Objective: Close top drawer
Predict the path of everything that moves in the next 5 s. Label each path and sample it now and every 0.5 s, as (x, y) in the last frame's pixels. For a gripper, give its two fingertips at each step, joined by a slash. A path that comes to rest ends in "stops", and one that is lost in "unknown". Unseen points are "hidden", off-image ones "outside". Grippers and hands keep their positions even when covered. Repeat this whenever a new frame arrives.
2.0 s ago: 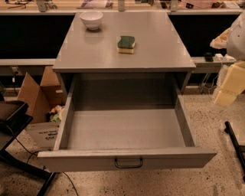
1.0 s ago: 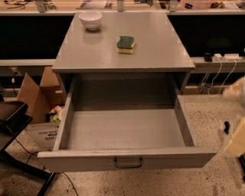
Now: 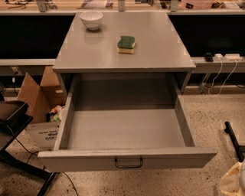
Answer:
gray drawer with black handle: (127, 122) (127, 122) (127, 122) (127, 122) (127, 122) (127, 122) (127, 121) (127, 121) (127, 121) (126, 115) (126, 110)
robot gripper with yellow fingers: (221, 181)/(221, 188) (209, 188)/(209, 194) (182, 194)/(182, 194) (162, 192)/(162, 194) (144, 181)/(143, 187) (155, 174)/(154, 180) (166, 166)/(165, 172) (165, 166)/(165, 172) (164, 163)/(163, 168) (161, 152)/(160, 157) (157, 137)/(156, 142)

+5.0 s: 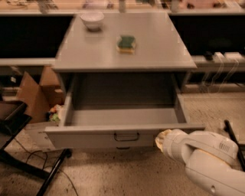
gray drawer with black handle: (126, 110) (126, 107) (125, 103) (125, 98) (125, 96) (125, 94) (124, 92) stops
robot gripper with yellow fingers: (157, 137)/(156, 142) (152, 128)/(151, 132) (151, 122)/(151, 126) (146, 112)/(146, 116) (145, 106)/(144, 110) (145, 102)/(144, 106) (146, 97)/(145, 101) (147, 96)/(146, 100) (147, 96)/(146, 99) (149, 94)/(143, 105) (151, 91)/(140, 117)

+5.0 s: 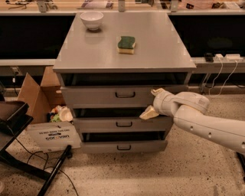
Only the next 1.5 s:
robot gripper with yellow fingers: (151, 91)/(140, 117) (150, 93)/(142, 109) (147, 100)/(145, 105) (153, 115)/(151, 120)

